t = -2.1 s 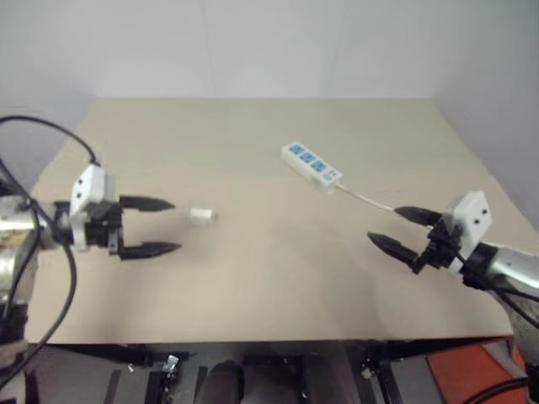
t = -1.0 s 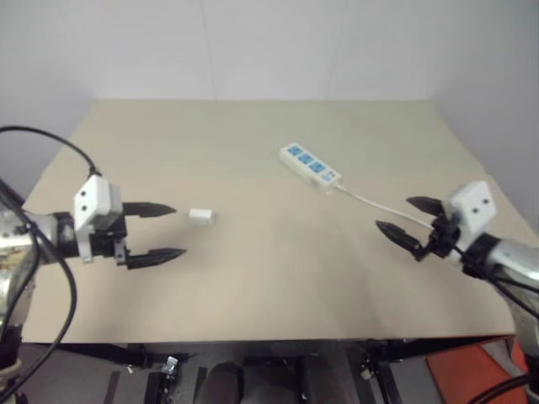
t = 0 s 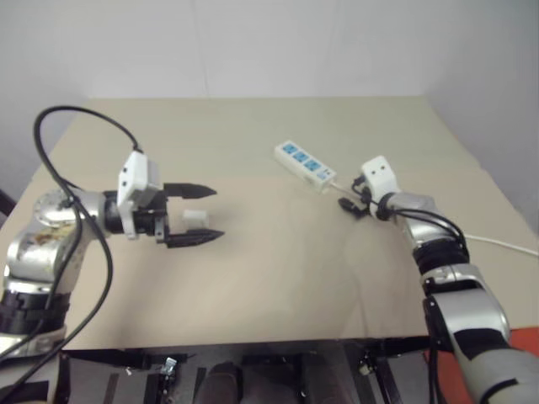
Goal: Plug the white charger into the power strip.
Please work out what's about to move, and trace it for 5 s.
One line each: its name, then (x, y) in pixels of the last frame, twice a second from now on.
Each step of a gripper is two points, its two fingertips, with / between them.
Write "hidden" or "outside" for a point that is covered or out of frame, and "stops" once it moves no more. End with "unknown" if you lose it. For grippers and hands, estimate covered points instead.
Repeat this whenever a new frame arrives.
white power strip with blue sockets: (305, 165) (303, 167) (303, 177) (297, 213) (299, 216) (301, 216) (297, 217) (293, 217) (288, 222) (280, 247) (280, 251)
left gripper: (217, 193)/(225, 233) (216, 195)/(223, 235) (214, 195)/(221, 235) (212, 194)/(219, 235) (213, 193)/(219, 234) (213, 193)/(219, 234) (212, 193)/(218, 234) (211, 193)/(217, 234) (208, 191)/(212, 233) (201, 191)/(203, 232) (198, 191)/(196, 229)
right gripper: (357, 183)/(339, 200) (348, 198)/(344, 201) (340, 216)/(339, 219) (347, 248)/(342, 256) (350, 222)/(329, 247) (321, 207)/(293, 219) (320, 222)/(292, 236) (318, 225)/(290, 238) (314, 226)/(291, 242) (311, 237)/(300, 266) (308, 239)/(300, 269)

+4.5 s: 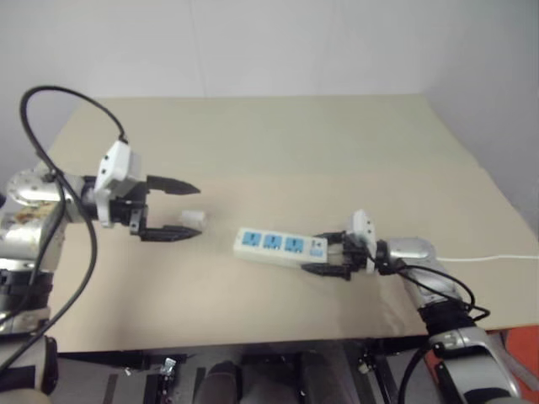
white power strip with blue sockets: (280, 247) (280, 251) (278, 255) (274, 257) (272, 258) (271, 258) (271, 259) (270, 260) (267, 263) (263, 266) (261, 268)
white charger: (193, 219) (193, 219) (193, 219) (191, 219) (191, 220) hidden hidden hidden hidden hidden (286, 208)
left gripper: (201, 191)/(203, 232) (198, 191)/(196, 229) (195, 193)/(190, 227) (196, 202)/(189, 229) (200, 208)/(195, 234) (200, 210)/(195, 236) (202, 211)/(199, 234) (210, 214)/(210, 227) (244, 204)/(246, 220) (277, 195)/(282, 212) (294, 199)/(300, 217)
right gripper: (311, 237)/(300, 266) (308, 239)/(300, 269) (306, 241)/(300, 272) (301, 243)/(296, 275) (300, 243)/(294, 275) (299, 244)/(293, 276) (299, 245)/(293, 277) (298, 246)/(292, 279) (294, 248)/(289, 281) (290, 250)/(286, 283) (288, 250)/(285, 284)

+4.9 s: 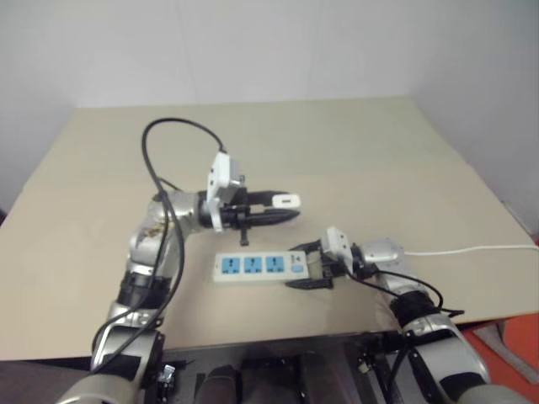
white charger: (286, 204) (283, 224) (279, 245) (278, 252) (282, 255) (277, 257) (272, 259) stops
left gripper: (295, 194)/(301, 213) (290, 215)/(296, 232) (286, 237)/(291, 252) (284, 243)/(290, 259) (288, 247)/(294, 262) (283, 249)/(289, 264) (279, 251)/(284, 267) stops

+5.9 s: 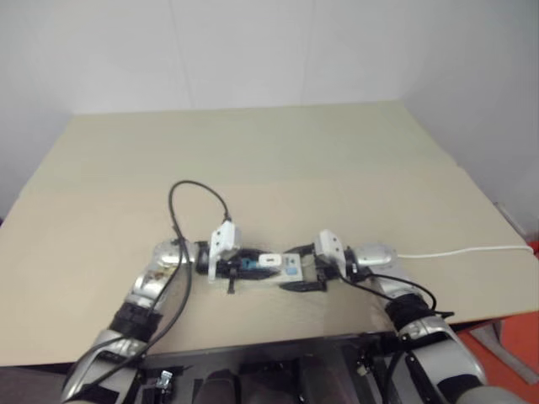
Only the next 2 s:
white power strip with blue sockets: (254, 270) (257, 269) (266, 265) (268, 263) (268, 261)
white charger: (270, 263) (272, 264) (281, 260) (285, 258) (285, 256)
left gripper: (275, 254)/(280, 273) (259, 251)/(261, 283) (229, 238)/(224, 274) (199, 230)/(194, 268) (184, 226)/(181, 265)
right gripper: (282, 252)/(278, 286) (284, 252)/(280, 285) (298, 247)/(295, 282) (349, 240)/(343, 276) (378, 233)/(368, 269)

